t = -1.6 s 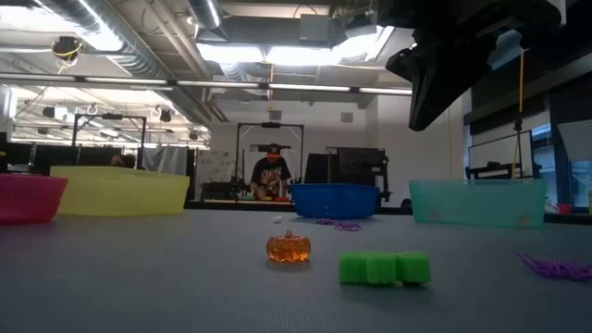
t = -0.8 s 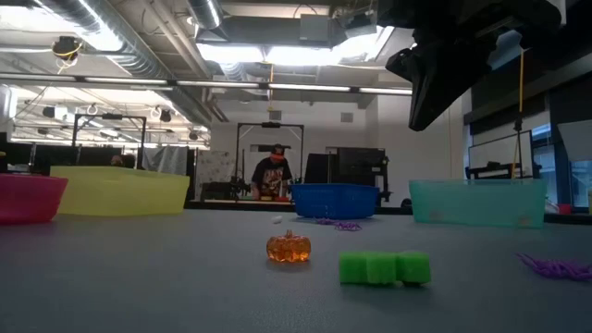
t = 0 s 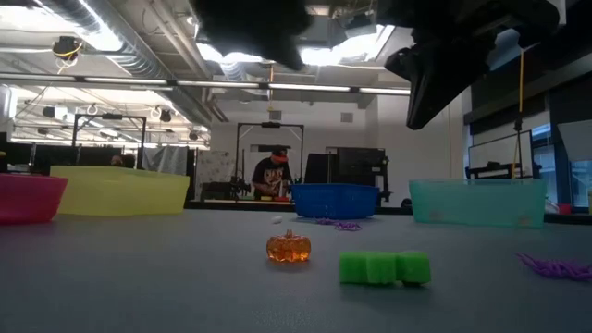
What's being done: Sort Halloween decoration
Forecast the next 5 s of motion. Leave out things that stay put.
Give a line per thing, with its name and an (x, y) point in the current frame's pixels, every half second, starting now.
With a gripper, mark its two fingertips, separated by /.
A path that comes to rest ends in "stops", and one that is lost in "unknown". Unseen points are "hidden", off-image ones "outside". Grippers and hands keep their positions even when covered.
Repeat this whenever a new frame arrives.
green foam piece: (385, 268) (385, 268) (385, 268) (385, 268) (385, 268) (385, 268) (386, 268) (389, 269) (327, 187) (223, 51) (145, 71)
robot's left gripper: (303, 62)/(301, 20) (359, 67)/(360, 38) (360, 43)/(359, 2) (391, 19)/outside (386, 224)/(399, 226) (372, 271)/(379, 287) (371, 276)/(374, 285) (371, 277)/(373, 282) (364, 184)/(365, 182) (226, 58)/(221, 51) (146, 76)/(144, 76)
robot's right gripper: (414, 130)/(412, 130) (410, 128)/(408, 128) (410, 128)/(408, 128) (384, 114)/(383, 114) (375, 107)/(374, 107) stops

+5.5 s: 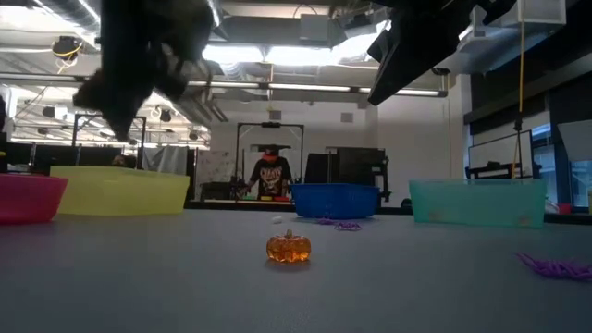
robot's left gripper: (125, 136)/(123, 139) (103, 159)/(100, 163) (106, 158)/(99, 168) (101, 160)/(95, 170) stops
robot's right gripper: (373, 104)/(372, 104) (372, 103)/(371, 104) (351, 85)/(351, 86) (375, 66)/(376, 83) (445, 9)/(435, 56) (564, 135)/(517, 158) (577, 258)/(528, 249) (559, 255)/(521, 248) (586, 300)/(539, 281) (587, 302)/(540, 283) (572, 298)/(550, 289)

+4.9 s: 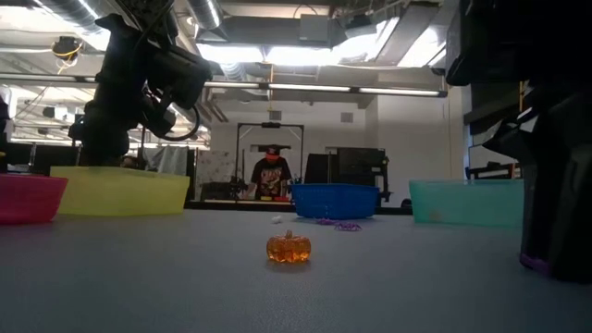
purple plastic spider: (556, 266) (556, 266) (550, 241) (400, 151) hidden hidden hidden hidden hidden hidden hidden
robot's left gripper: (101, 159)/(95, 169) (97, 157)/(90, 167) (97, 151)/(90, 160) (99, 131)/(96, 136) (130, 117)/(130, 117) (133, 116)/(134, 116) (134, 115)/(135, 115) (134, 115)/(135, 115) (148, 111)/(151, 110) (155, 109)/(158, 107) (155, 109)/(158, 107)
robot's right gripper: (574, 298)/(549, 288) (572, 297)/(550, 288) (553, 251)/(532, 249) (385, 155)/(381, 162) outside outside outside outside outside (193, 62)/(202, 92) (302, 155)/(279, 162)

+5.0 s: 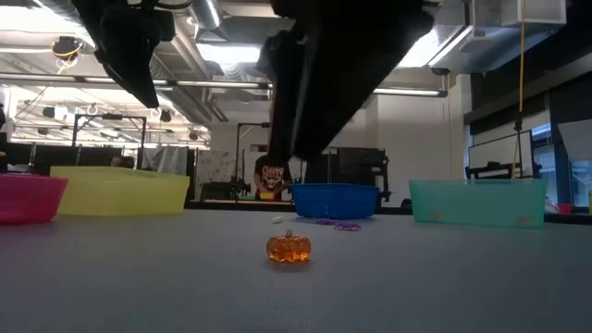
orange translucent pumpkin: (289, 248) (289, 248) (289, 248) (291, 248) (298, 245) (313, 205) (347, 126) (415, 131) (459, 144) (472, 168) (471, 191)
robot's left gripper: (155, 109)/(158, 107) (155, 109)/(158, 107) (155, 109)/(158, 107) (155, 109)/(158, 107) (155, 109)/(158, 107) (155, 109)/(158, 107) (155, 109)/(158, 107) (155, 109)/(159, 106) (174, 100)/(179, 95) (218, 75)/(226, 65) (263, 96)/(272, 85)
robot's right gripper: (302, 155)/(279, 162) (286, 223)/(265, 214) (309, 272)/(287, 254) (279, 262)/(271, 253) (279, 261)/(272, 254) (295, 205)/(286, 203) (349, 132)/(335, 134) (427, 129)/(410, 129) (469, 152)/(463, 148) (471, 167)/(470, 163) (468, 168)/(467, 163)

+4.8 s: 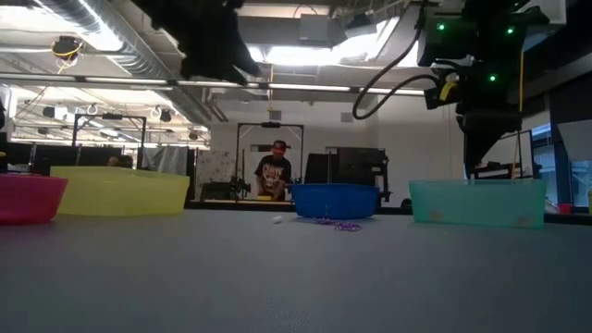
orange translucent pumpkin: (470, 176) (472, 213) (473, 218) stops
robot's left gripper: (250, 82)/(259, 71) (265, 120)/(275, 108) (294, 135)/(306, 122) (281, 191)/(295, 185) (268, 219)/(282, 218) (269, 221)/(283, 222) (268, 226)/(277, 227) (268, 227)/(274, 228) (268, 228)/(272, 228) (270, 227)/(272, 228) (289, 203)/(292, 203)
robot's right gripper: (468, 167)/(468, 164) (458, 168)/(458, 161) (455, 168)/(456, 161) (450, 167)/(451, 160) (446, 166)/(447, 159) stops

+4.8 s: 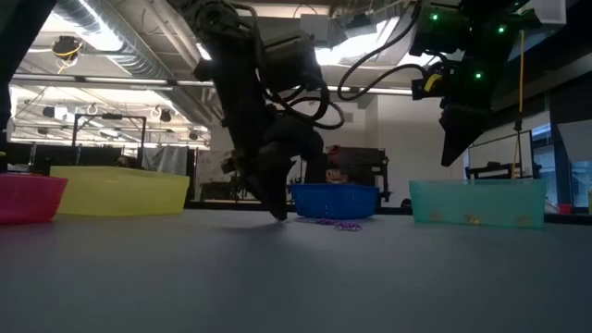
robot's left gripper: (280, 218)/(283, 218) (291, 192)/(294, 192) (285, 202)/(291, 203) (280, 216)/(287, 217) (271, 225)/(278, 227) (272, 226)/(274, 227) (273, 226)/(274, 227) (267, 219)/(268, 219) (230, 181)/(231, 181) (129, 117)/(128, 117) (33, 103)/(30, 102)

